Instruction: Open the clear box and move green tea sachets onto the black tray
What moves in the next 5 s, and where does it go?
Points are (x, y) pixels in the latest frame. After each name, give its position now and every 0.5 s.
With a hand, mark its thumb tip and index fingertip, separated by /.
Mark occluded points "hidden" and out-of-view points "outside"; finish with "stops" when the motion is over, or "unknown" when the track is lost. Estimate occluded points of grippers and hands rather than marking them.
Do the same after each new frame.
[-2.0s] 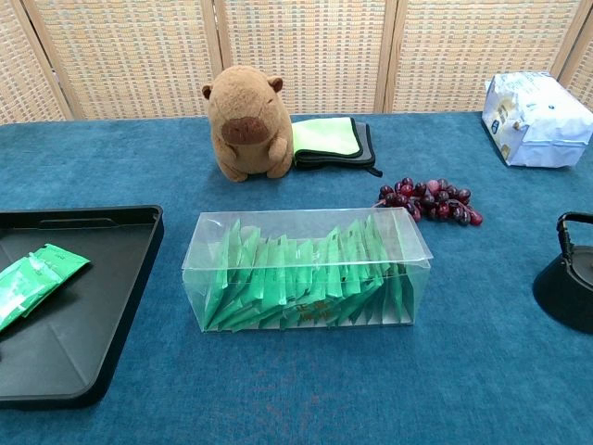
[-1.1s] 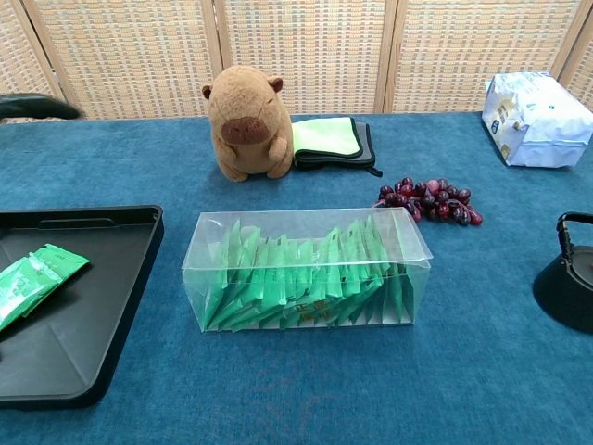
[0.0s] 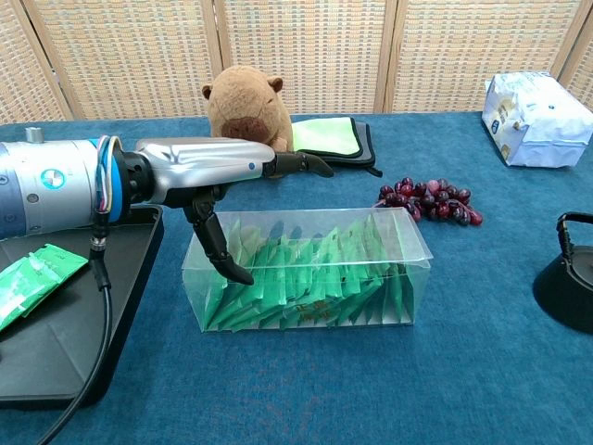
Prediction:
clear plastic box with hinged lid: (307, 270) (308, 269) (308, 267) (310, 257) (310, 232) (310, 227) (310, 229) (309, 226) (307, 236) stops
five-fingered robot hand: (251, 282)/(332, 174) (261, 274)/(336, 170) (268, 274)/(338, 182) (275, 210)/(329, 146) (264, 155)/(307, 98) (251, 158)/(285, 132) (255, 170)/(272, 167) (253, 165)/(267, 175) (256, 146)/(288, 125) (264, 146)/(301, 109) (280, 201)/(319, 174)

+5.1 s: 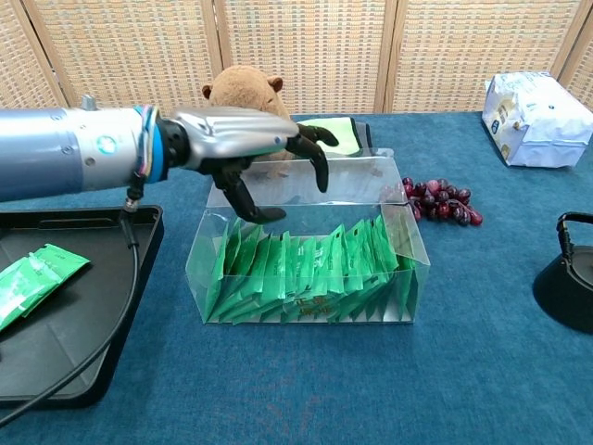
small bunch of green tea sachets: (321, 266) (321, 266) (321, 266) (320, 267) (315, 268) (311, 267) (314, 251) (319, 219) (307, 183) (264, 141) (82, 171)
five-fingered robot hand: (284, 214)/(323, 190) (314, 235)/(348, 217) (328, 248)/(355, 235) (321, 252)/(341, 243) (312, 253)/(325, 244) (309, 251)/(312, 243) (311, 227)/(313, 220) (306, 184)/(306, 177) (288, 142)/(288, 136) (239, 96)/(238, 88) (60, 127)/(59, 119)

